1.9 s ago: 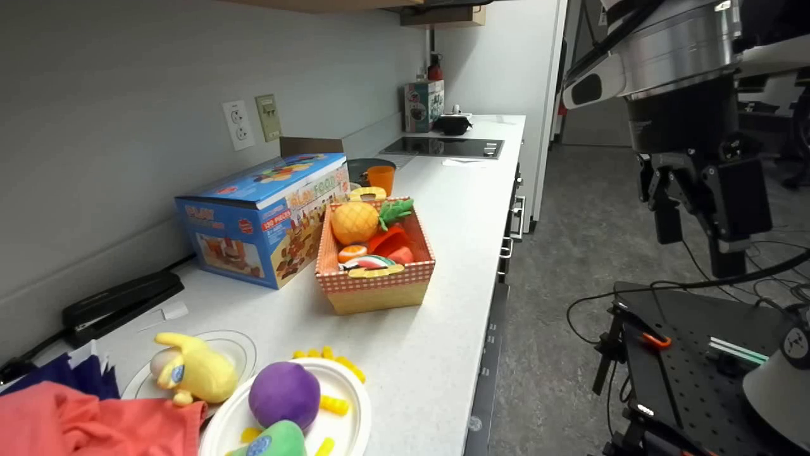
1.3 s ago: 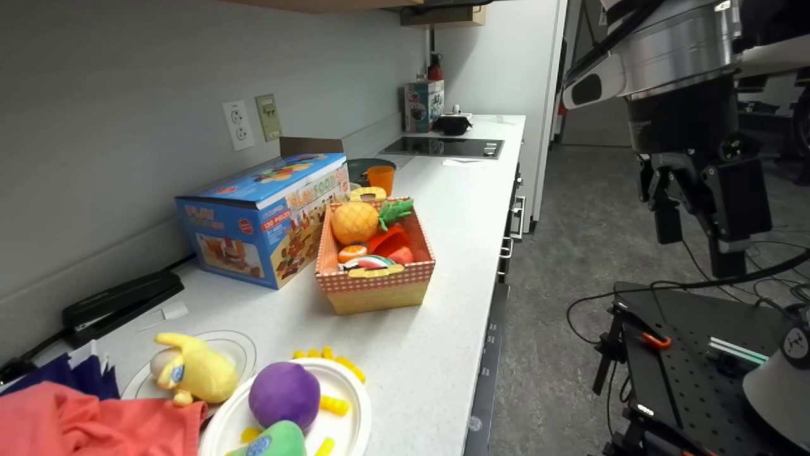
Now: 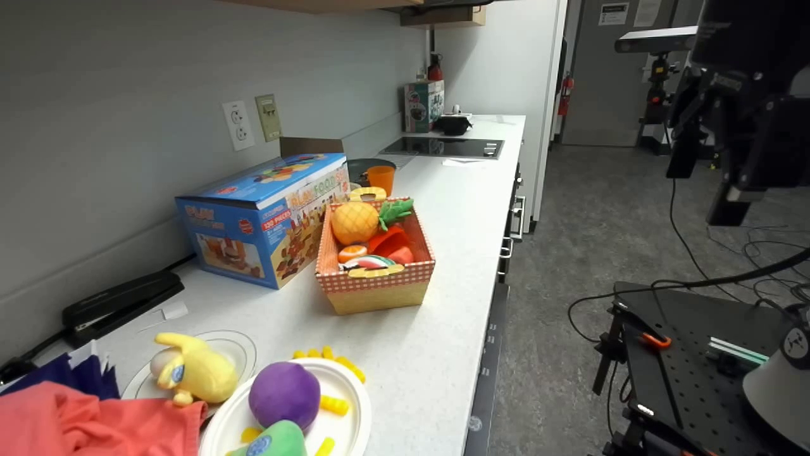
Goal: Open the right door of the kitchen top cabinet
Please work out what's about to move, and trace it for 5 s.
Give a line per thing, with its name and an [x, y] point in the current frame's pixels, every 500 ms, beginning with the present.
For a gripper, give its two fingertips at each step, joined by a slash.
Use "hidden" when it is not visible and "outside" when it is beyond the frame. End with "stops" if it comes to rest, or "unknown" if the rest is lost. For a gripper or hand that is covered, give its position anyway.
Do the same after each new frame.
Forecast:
black robot gripper: [678, 176]/[724, 223] [653, 160]/[683, 200] [573, 91]/[579, 98] [552, 73]/[556, 79] outside outside outside outside outside outside outside

